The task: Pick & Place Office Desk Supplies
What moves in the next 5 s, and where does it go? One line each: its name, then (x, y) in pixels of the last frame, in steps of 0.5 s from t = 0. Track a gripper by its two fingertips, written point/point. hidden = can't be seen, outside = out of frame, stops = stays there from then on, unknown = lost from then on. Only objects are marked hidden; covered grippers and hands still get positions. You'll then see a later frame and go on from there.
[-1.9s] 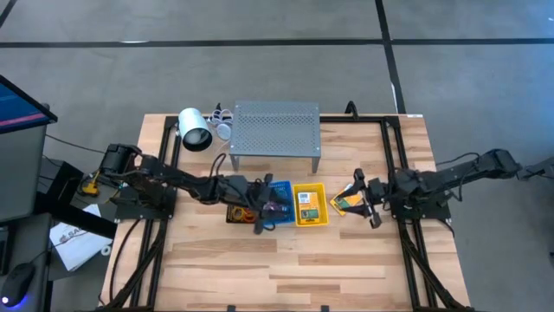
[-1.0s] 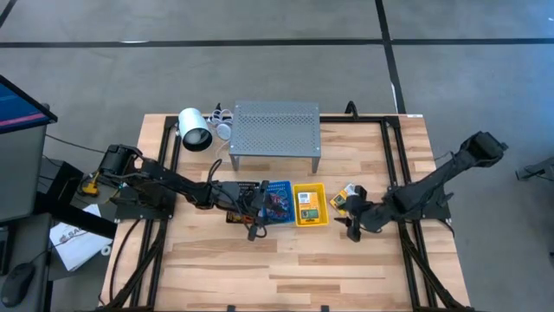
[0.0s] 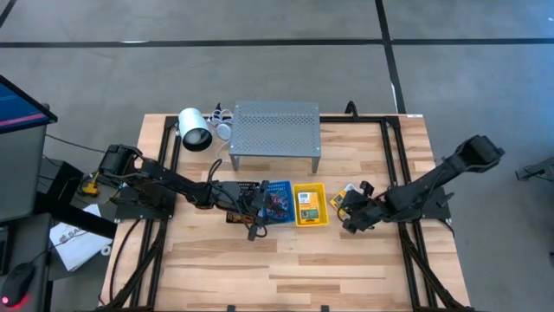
yellow packet with white label: (346, 199) (351, 205) (356, 211) (359, 216) stops
robot's right gripper: (342, 205)/(342, 205) (345, 213)/(345, 213) (357, 223)/(358, 223) (344, 229)/(344, 229) (341, 237)/(341, 233) (339, 242)/(338, 233) (338, 243)/(337, 232) (338, 243)/(337, 232) (333, 245)/(331, 233) (332, 248)/(333, 235) (336, 248)/(340, 237)

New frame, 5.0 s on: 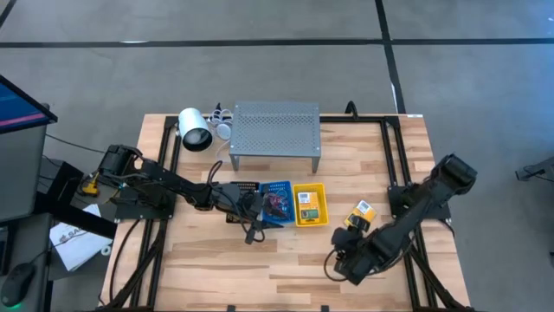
robot's left gripper: (285, 218)/(283, 227) (282, 226)/(280, 234) (279, 239)/(276, 247) stops
robot's right gripper: (336, 248)/(340, 237) (340, 242)/(346, 232) (345, 243)/(351, 234) (347, 242)/(353, 232) (347, 241)/(353, 232) (353, 239)/(359, 229) (356, 236)/(361, 227) (356, 236)/(360, 228) (356, 234)/(357, 232) (356, 233)/(356, 233) (356, 239)/(360, 232)

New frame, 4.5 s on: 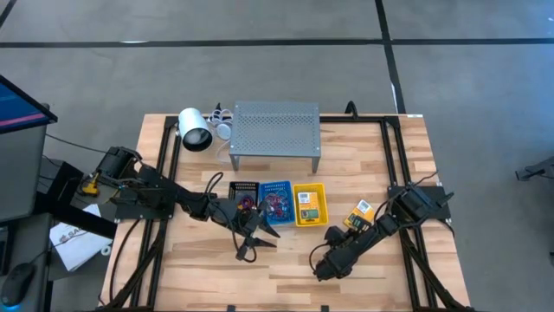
yellow packet with white label: (360, 216) (360, 216) (360, 216) (360, 216) (360, 216) (360, 216) (359, 214) (358, 213) (354, 216) (346, 228) (341, 237)
robot's right gripper: (356, 233)/(356, 233) (356, 239)/(360, 232) (351, 236)/(357, 226) (351, 233)/(356, 224) (353, 231)/(357, 223) (354, 228)/(358, 220) (354, 226)/(355, 225) (356, 223)/(356, 223) (351, 227)/(351, 227) (347, 237)/(347, 237) (340, 251)/(340, 251)

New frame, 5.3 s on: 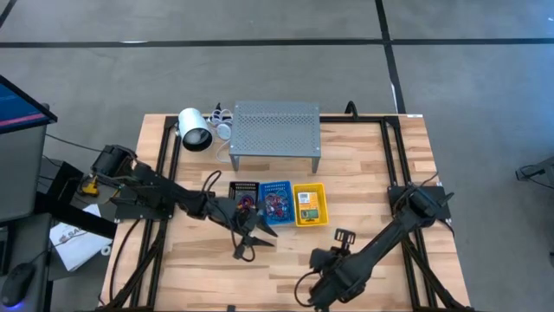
robot's left gripper: (277, 238)/(274, 247) (268, 243)/(264, 252) (265, 245)/(260, 254) stops
robot's right gripper: (335, 254)/(335, 254) (331, 238)/(331, 238) (318, 206)/(318, 206) (315, 183)/(315, 183) (320, 184)/(320, 184) (315, 183)/(315, 183) (316, 183)/(316, 183) (316, 188)/(316, 188) (316, 187)/(316, 187) (317, 202)/(317, 201) (318, 210)/(319, 200)

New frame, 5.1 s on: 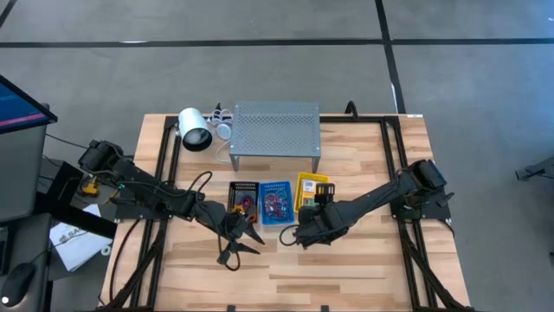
robot's left gripper: (264, 246)/(260, 254) (267, 244)/(262, 252) (254, 218)/(250, 228) (237, 208)/(233, 218) (236, 208)/(232, 218) (236, 207)/(232, 217) (238, 209)/(234, 219) (242, 199)/(240, 208) stops
robot's right gripper: (318, 212)/(319, 200) (317, 217)/(321, 202) (336, 236)/(335, 218) (358, 237)/(350, 220) (348, 242)/(341, 225) (331, 207)/(325, 191) (335, 203)/(329, 189) (334, 221)/(326, 207) (333, 217)/(325, 203) stops

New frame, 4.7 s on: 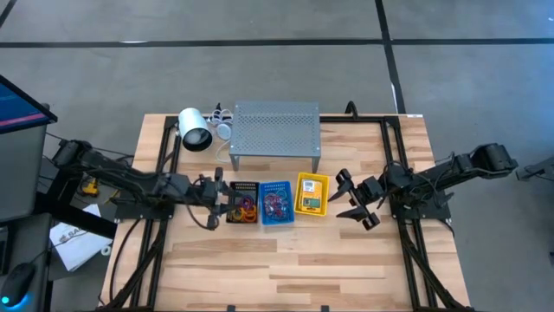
robot's left gripper: (245, 197)/(244, 205) (242, 206)/(241, 214) (247, 216)/(246, 224) (244, 224)/(244, 232) (242, 220)/(242, 228) (242, 222)/(242, 230) (243, 220)/(242, 227) (243, 222)/(243, 222) stops

